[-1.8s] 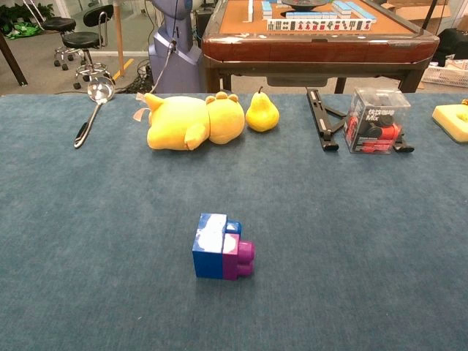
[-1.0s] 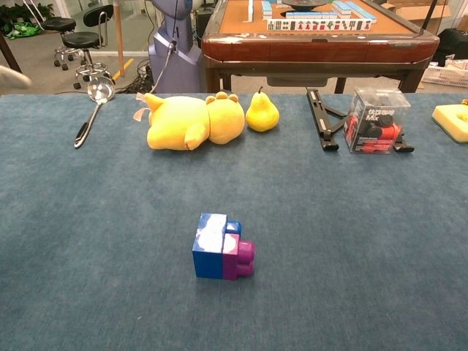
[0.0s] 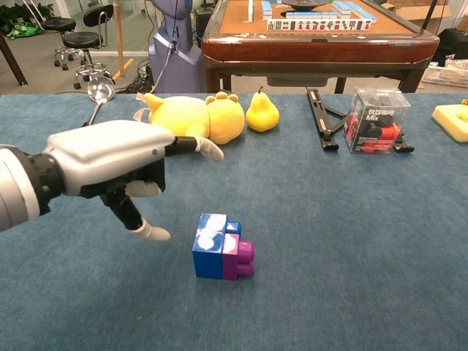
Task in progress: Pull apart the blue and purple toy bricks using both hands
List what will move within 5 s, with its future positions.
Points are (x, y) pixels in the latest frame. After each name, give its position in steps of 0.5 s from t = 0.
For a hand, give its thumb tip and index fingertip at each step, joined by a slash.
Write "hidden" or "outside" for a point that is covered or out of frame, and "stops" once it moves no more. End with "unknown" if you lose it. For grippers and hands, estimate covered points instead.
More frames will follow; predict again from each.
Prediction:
blue toy brick: (216, 246) (216, 246) (216, 246) (217, 241) (217, 239) (217, 239) (217, 239) (216, 241) (216, 244) (216, 244) (216, 223)
purple toy brick: (238, 257) (238, 257) (238, 257) (235, 255) (234, 254) (234, 254) (233, 254) (233, 257) (233, 260) (235, 259) (237, 235)
left robot hand: (168, 236)/(222, 159) (191, 253)/(242, 173) (201, 257)/(246, 179) (198, 250)/(241, 174) (200, 251)/(240, 188) (199, 251)/(235, 199) (196, 255)/(229, 207) (194, 259)/(224, 214) (193, 262)/(222, 216) (194, 263)/(221, 215) (196, 243)/(220, 192)

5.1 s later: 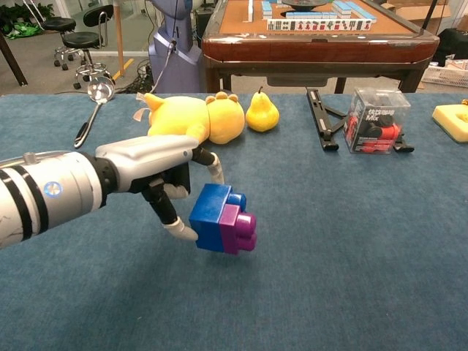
blue toy brick: (216, 218) (213, 188) (217, 162) (227, 156) (240, 137) (249, 130) (258, 127) (261, 124) stops
purple toy brick: (237, 230) (235, 196) (238, 167) (248, 156) (263, 133) (273, 126) (282, 123) (285, 120) stops
left robot hand: (196, 238)/(220, 186) (197, 208)/(211, 159) (201, 182)/(207, 134) (213, 176)/(212, 129) (231, 158)/(224, 111) (241, 151)/(234, 104) (250, 148)/(241, 101) (255, 145)/(244, 98) stops
right robot hand: outside (464, 173)/(450, 125) (396, 158)/(390, 118) (359, 142)/(355, 102) (332, 116)/(328, 80) (319, 99)/(314, 69) (314, 99)/(309, 71) (311, 103)/(306, 77) (309, 105)/(304, 83) (307, 105)/(305, 86) (306, 106)/(304, 91)

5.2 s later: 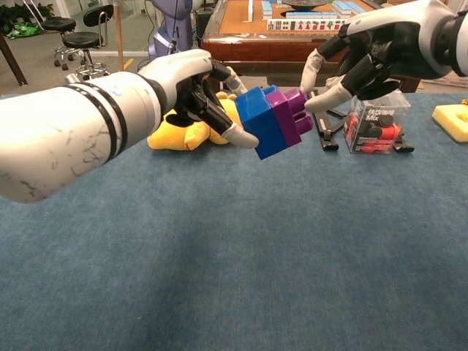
blue toy brick: (264, 122) (265, 121) (265, 122) (268, 122) (268, 121) (265, 124) (252, 133) (225, 154) (208, 183) (205, 205) (207, 210)
purple toy brick: (288, 118) (289, 117) (290, 118) (293, 118) (293, 117) (295, 117) (310, 114) (344, 131) (366, 169) (337, 202) (336, 201)
left robot hand: (257, 143)/(246, 97) (258, 143)/(247, 96) (258, 143)/(247, 97) (261, 143)/(250, 96) (262, 143)/(250, 96) (258, 145)/(247, 98) (243, 154)/(234, 106) (212, 178)/(213, 125) (193, 205)/(202, 156) (189, 225)/(201, 176) (179, 223)/(193, 169)
right robot hand: (306, 106)/(304, 93) (305, 108)/(303, 93) (305, 112)/(299, 91) (300, 112)/(294, 91) (298, 109)/(293, 91) (299, 108)/(297, 90) (313, 106)/(312, 89) (346, 125)/(343, 108) (372, 165)/(363, 142) (372, 182)/(342, 126) (380, 165)/(350, 88)

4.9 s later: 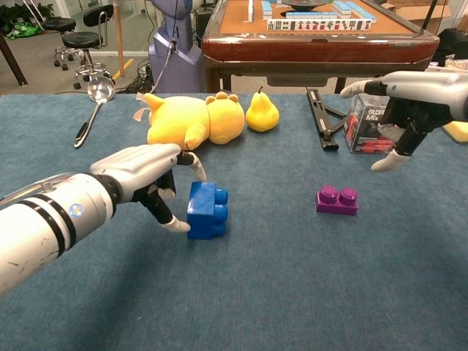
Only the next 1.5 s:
left robot hand: (189, 228)/(203, 180) (135, 203)/(153, 125) (52, 162)/(68, 72) outside
right robot hand: (372, 168)/(342, 94) (413, 152)/(379, 64) (464, 150)/(434, 56) outside

